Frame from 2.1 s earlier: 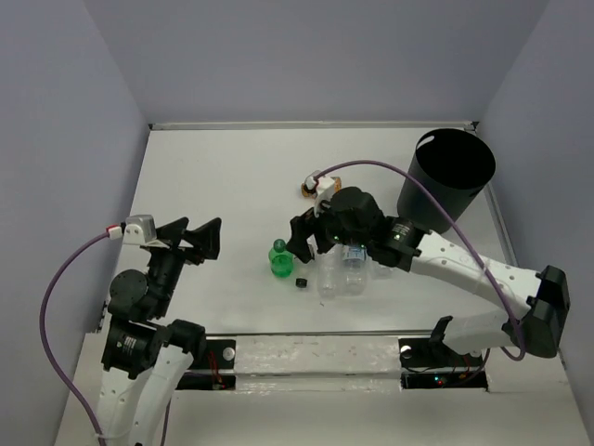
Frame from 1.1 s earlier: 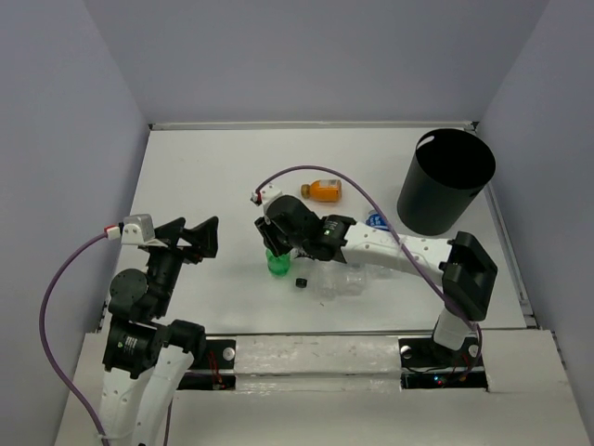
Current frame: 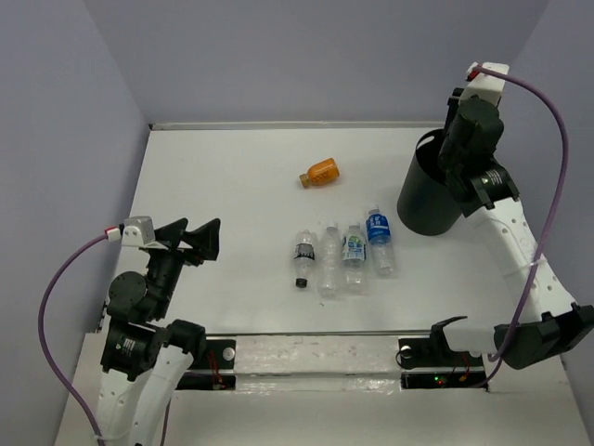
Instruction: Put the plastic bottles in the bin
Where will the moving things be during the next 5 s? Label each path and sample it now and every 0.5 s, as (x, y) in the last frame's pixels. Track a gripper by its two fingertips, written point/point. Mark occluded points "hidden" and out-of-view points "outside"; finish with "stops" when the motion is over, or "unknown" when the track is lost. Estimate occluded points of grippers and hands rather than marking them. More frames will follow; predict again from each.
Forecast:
orange plastic bottle: (320, 174) (321, 175) (321, 176) (322, 183) (324, 187) (321, 188) (305, 125) (323, 179) (328, 196) (327, 191) (334, 183)
robot's left gripper: (187, 218)/(218, 217) (200, 215)/(231, 214) (263, 184)/(291, 188) (314, 153)/(335, 171) (321, 170)/(338, 190) (318, 179)/(331, 193) (302, 117)/(321, 131) (324, 177)/(340, 196) (330, 188)/(348, 207) (325, 181)/(345, 200) (322, 182)/(347, 206)
robot's right gripper: (468, 108)/(482, 110) (440, 142)/(466, 147) (428, 129)/(460, 135) (404, 146)/(432, 144) (391, 156)/(415, 153) (378, 160)/(402, 156) (374, 158)/(398, 153) (343, 174)/(360, 165) (322, 182)/(343, 175) (323, 180)/(348, 174) (320, 179)/(336, 174)

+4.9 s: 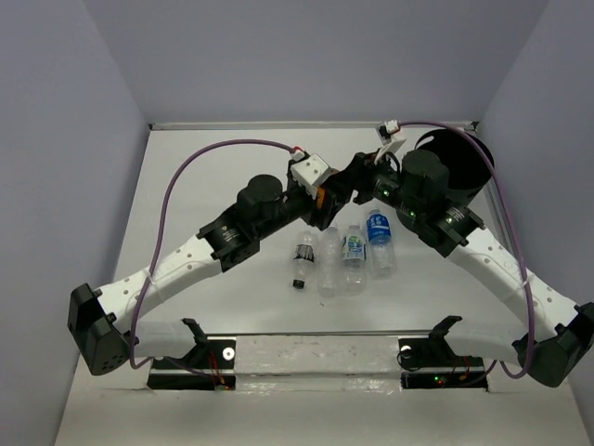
orange plastic bottle: (327, 191) (377, 135) (459, 132) hidden hidden hidden hidden hidden hidden hidden hidden
small bottle with black cap and label: (303, 258) (303, 258) (303, 258) (304, 257) (303, 254) (285, 229) (284, 225) (296, 227) (314, 205) (388, 161) (455, 153)
robot's left gripper: (324, 182)/(345, 202) (295, 210)/(323, 227) (275, 239)/(305, 246) (279, 254)/(308, 261) (290, 253)/(313, 259) (282, 241)/(302, 244) (279, 234)/(298, 240) (286, 234)/(305, 243) (283, 230)/(312, 242) (293, 244)/(321, 254) (301, 252)/(329, 261)
robot's right gripper: (321, 180)/(335, 175) (376, 117)/(397, 119) (472, 111)/(499, 120) (451, 130)/(483, 140) (414, 143)/(444, 148) (339, 179)/(366, 172) (282, 211)/(305, 203) (277, 214)/(300, 209) (289, 205)/(304, 202) (438, 89)/(465, 97) (459, 124)/(491, 132)

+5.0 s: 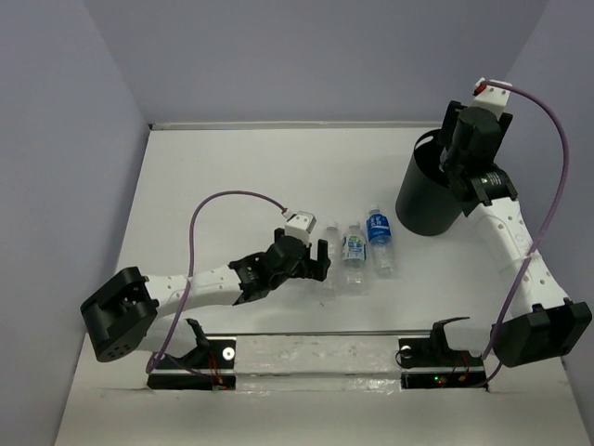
clear unlabelled bottle: (329, 261) (329, 261) (322, 255) (308, 239) (299, 225) (335, 198) (418, 133) (452, 145) (451, 171) (452, 182) (452, 183)
clear bottle with blue label: (380, 242) (380, 242) (380, 242) (380, 242) (380, 242) (380, 242) (380, 242) (380, 242) (380, 242) (387, 241) (396, 239)
robot's left gripper: (302, 252)/(329, 261) (313, 256)/(341, 266) (312, 263)/(332, 270) (295, 242)/(315, 246) (290, 240)/(310, 246) (289, 236)/(317, 245) (295, 239)/(323, 248) (324, 249)/(352, 258) (335, 257)/(363, 267) (341, 258)/(369, 268) (342, 260)/(364, 268)
robot's right gripper: (459, 124)/(491, 132) (451, 123)/(486, 134) (380, 151)/(411, 151) (314, 198)/(341, 194) (289, 206)/(310, 201) (296, 200)/(307, 198) (407, 105)/(426, 108) (478, 109)/(499, 115) (456, 129)/(494, 139) (441, 127)/(478, 137) (418, 144)/(452, 151)

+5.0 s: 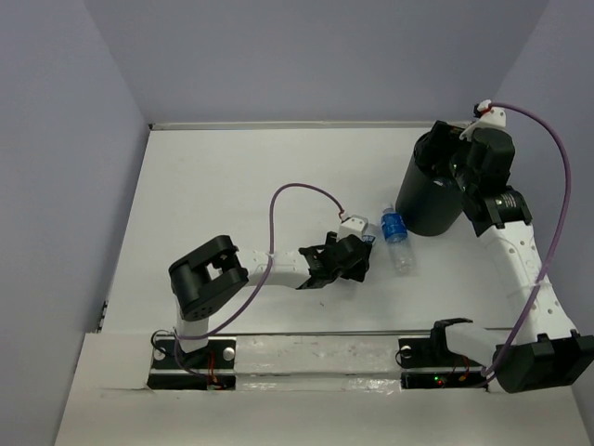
clear bottle with green, white and blue label: (359, 249) (344, 240) (338, 230) (352, 206) (402, 137) (451, 138) (449, 145) (456, 147) stops
clear bottle with blue label: (396, 239) (396, 239) (396, 239) (396, 239) (396, 239) (396, 239) (395, 240) (388, 241) (380, 242) (375, 240) (370, 236)
robot's left gripper: (342, 260)/(364, 267) (326, 252)/(348, 259) (320, 242)/(343, 249) (319, 235)/(349, 244) (301, 241)/(330, 250) (288, 243)/(317, 254) (244, 225)/(276, 233) (236, 226)/(270, 233) (232, 225)/(266, 232) (227, 227)/(261, 232) (225, 227)/(259, 233)
robot's right gripper: (417, 144)/(450, 151) (359, 189)/(386, 188) (335, 203)/(357, 204) (331, 201)/(343, 201) (418, 100)/(441, 105) (456, 112)/(480, 117) (441, 123)/(478, 128) (439, 122)/(471, 127) (366, 201)/(388, 197) (358, 231)/(387, 222) (359, 232)/(374, 227)

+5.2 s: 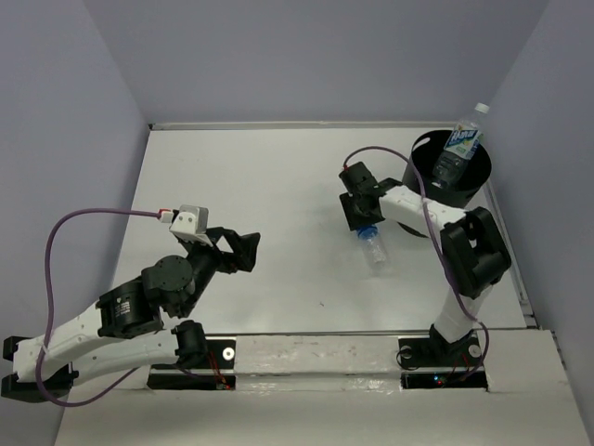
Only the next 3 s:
clear bottle with blue label: (368, 234) (430, 141) (439, 142) (430, 158) stops
robot's left gripper: (225, 228)/(259, 233) (224, 228)/(258, 233) (223, 228)/(257, 233) (223, 229)/(257, 234) (222, 228)/(256, 234) (214, 218)/(246, 224) (160, 187)/(183, 197)
robot's right gripper: (356, 226)/(371, 221) (422, 102)/(446, 104) (434, 116)/(456, 119) (424, 141)/(450, 146) (423, 126)/(459, 134) (413, 145)/(442, 136) (436, 237)/(458, 191)

